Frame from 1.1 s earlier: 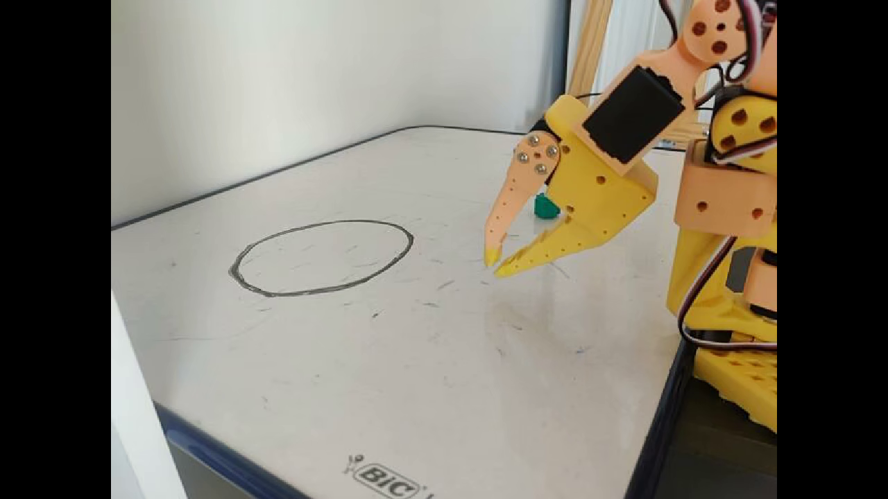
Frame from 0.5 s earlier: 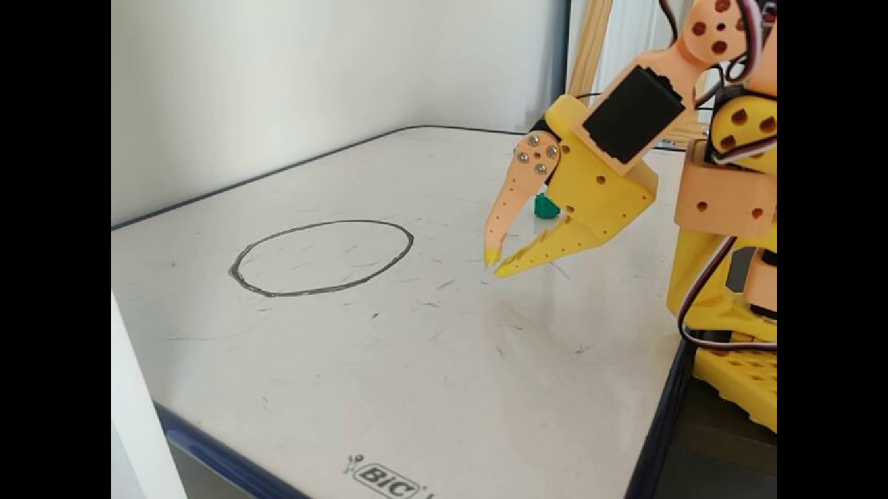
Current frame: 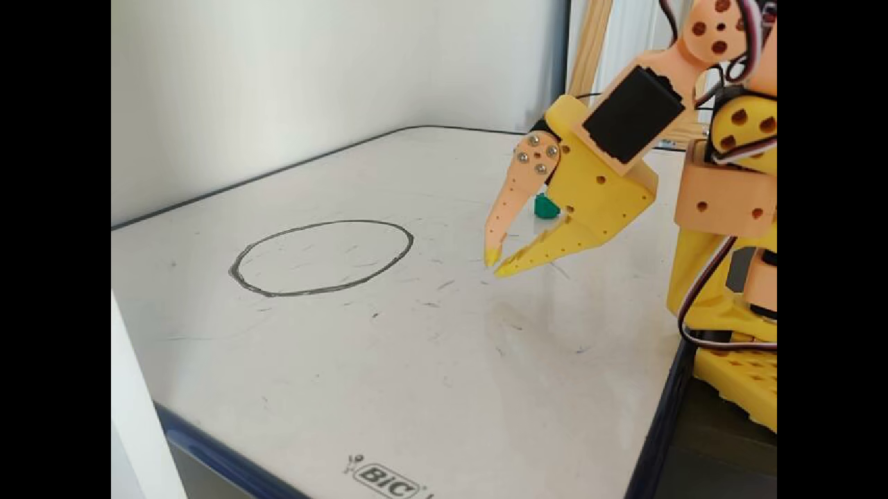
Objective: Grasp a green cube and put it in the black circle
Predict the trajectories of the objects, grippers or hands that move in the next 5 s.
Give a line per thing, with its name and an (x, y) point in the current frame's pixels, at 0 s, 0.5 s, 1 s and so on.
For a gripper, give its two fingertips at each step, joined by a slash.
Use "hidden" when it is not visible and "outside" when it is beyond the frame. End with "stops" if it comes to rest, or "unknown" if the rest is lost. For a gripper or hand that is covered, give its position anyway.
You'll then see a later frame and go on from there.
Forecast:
small green cube: (547, 205) (547, 205) (547, 205) (547, 205) (547, 205) (547, 205) (547, 205) (547, 205) (551, 207) (562, 213) (573, 218)
gripper: (495, 263)/(495, 263) (495, 263)/(495, 263) (513, 191)/(513, 191) (523, 71)/(513, 66) (539, 136)/(523, 135) (563, 156)/(547, 157) (566, 188)/(548, 189) (562, 195)/(542, 196) (558, 201)/(539, 202) (556, 200)/(550, 201) (562, 198)/(542, 200)

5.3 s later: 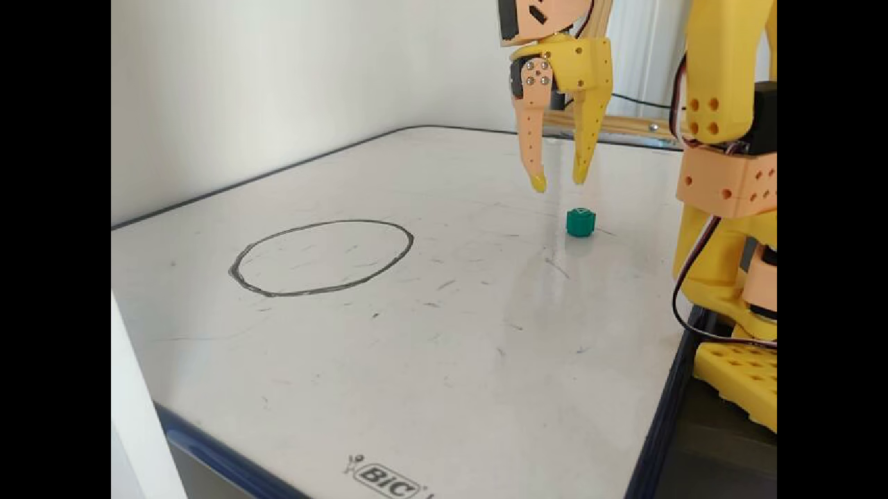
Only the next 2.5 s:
small green cube: (580, 222) (581, 222) (586, 217) (531, 154) (371, 127) (327, 223)
gripper: (573, 188)/(554, 190) (591, 214)/(572, 218) (593, 227)/(584, 228) (547, 142)/(537, 143) (337, 122)/(325, 118) (348, 230)/(338, 228)

